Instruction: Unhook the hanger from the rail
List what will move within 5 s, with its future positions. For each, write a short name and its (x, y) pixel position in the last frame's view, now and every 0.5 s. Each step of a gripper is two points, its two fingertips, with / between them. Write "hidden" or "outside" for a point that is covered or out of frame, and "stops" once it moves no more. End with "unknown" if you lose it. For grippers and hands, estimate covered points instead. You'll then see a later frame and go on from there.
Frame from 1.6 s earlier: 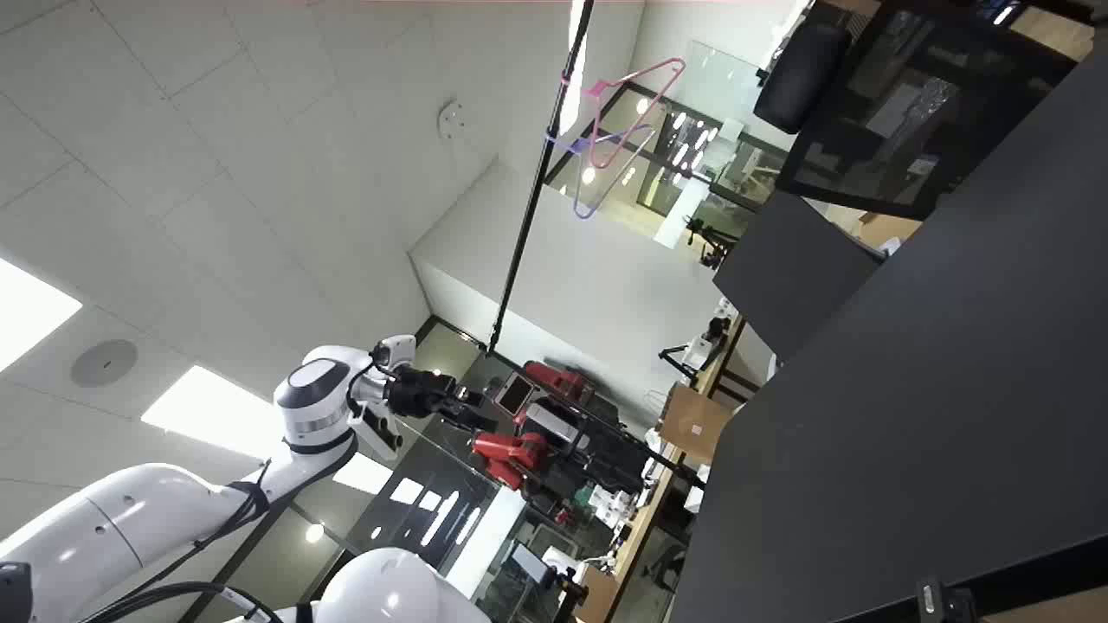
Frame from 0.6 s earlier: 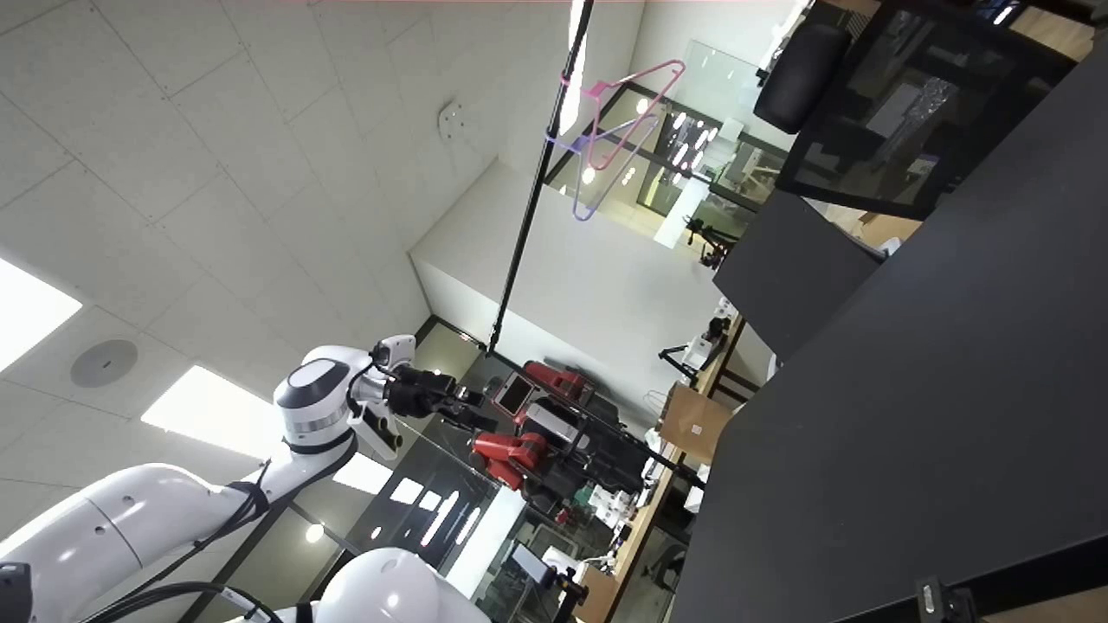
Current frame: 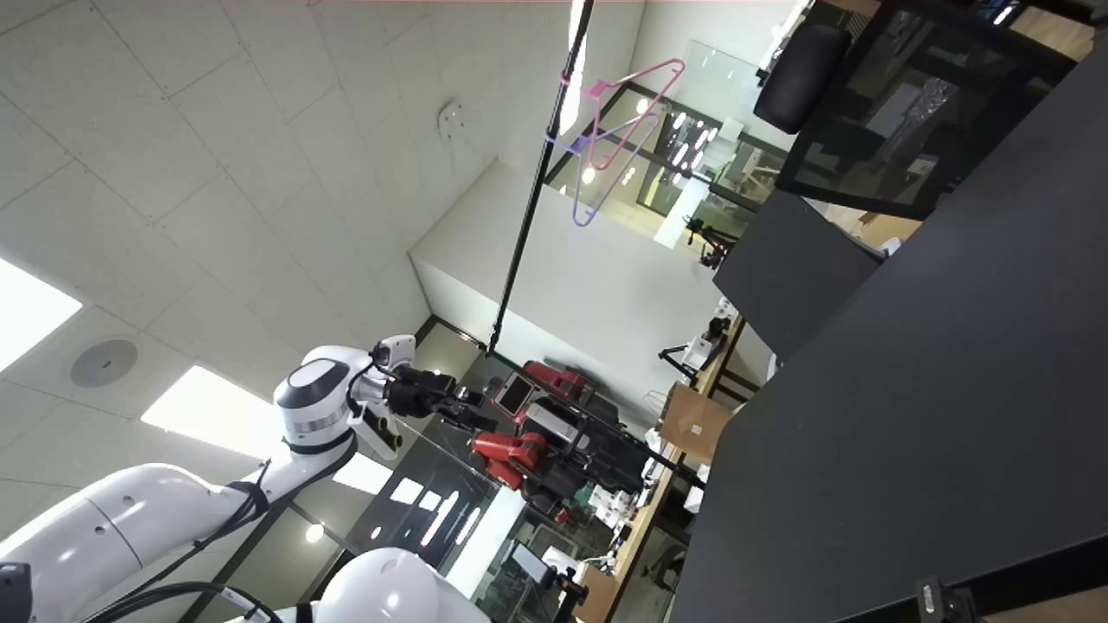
gripper: (483, 400)/(495, 425) (483, 400)/(495, 425) (483, 400)/(495, 425) (483, 400)/(495, 425) (483, 400)/(495, 425) (483, 400)/(495, 425) (483, 400)/(495, 425) (483, 400)/(495, 425) (484, 399)/(495, 424) (533, 329)/(538, 355) (569, 239)/(568, 264)

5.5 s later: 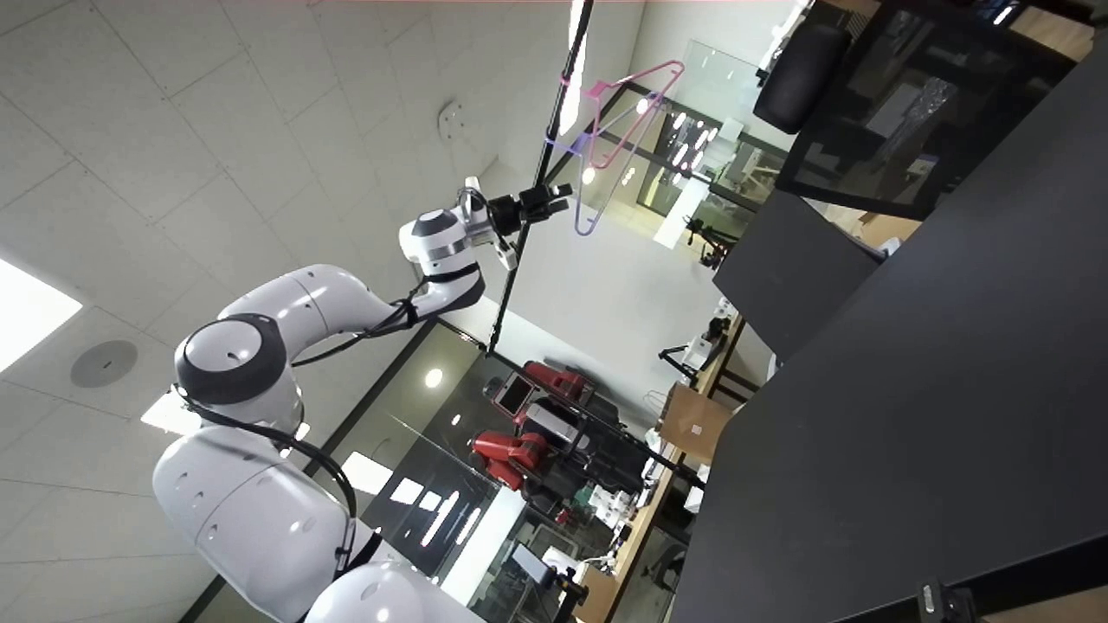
purple plastic hanger: (601, 166) (601, 166) (601, 166) (597, 166) (590, 176) (580, 191) (574, 196) (561, 207) (572, 231) (607, 266) (685, 297)
gripper: (570, 188)/(566, 203) (568, 154)/(563, 164) (587, 138)/(585, 145) (590, 142)/(590, 143) (579, 152)/(578, 153) (572, 171)/(572, 172) (566, 178)/(565, 179) (546, 174)/(546, 175) (546, 194)/(546, 196) (578, 243)/(579, 244) (667, 271)/(668, 272)

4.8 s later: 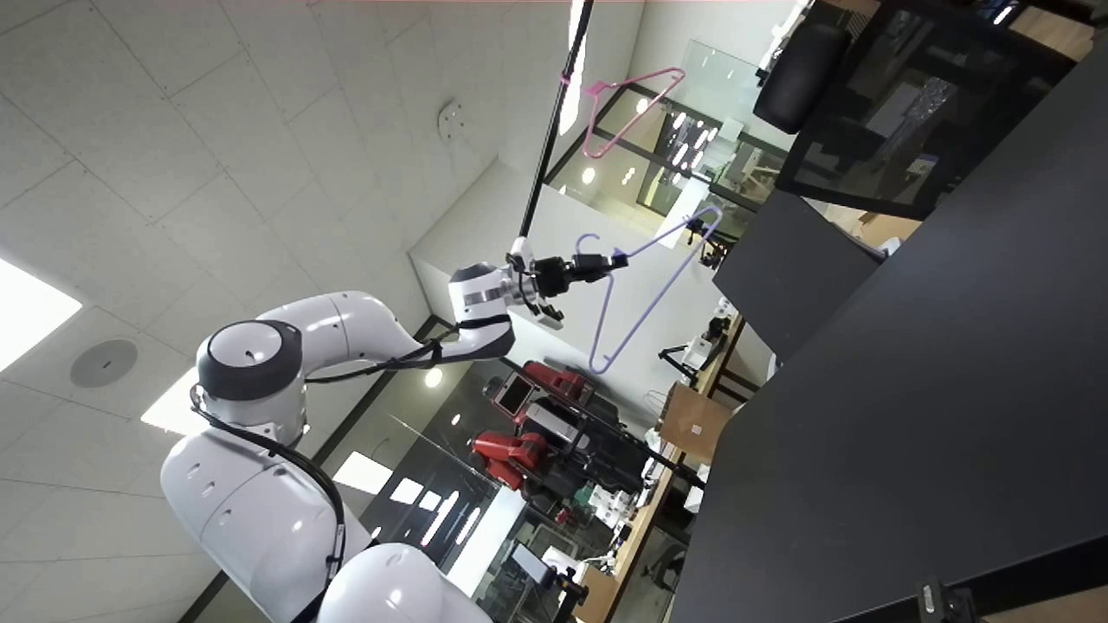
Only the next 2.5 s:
purple plastic hanger: (637, 286) (754, 313) (845, 339) (883, 348) (891, 348) (907, 351)
gripper: (627, 259)/(627, 260) (730, 290)/(730, 291) (813, 318)/(814, 318) (849, 327)/(850, 327) (797, 330)/(802, 334) (704, 316)/(709, 330)

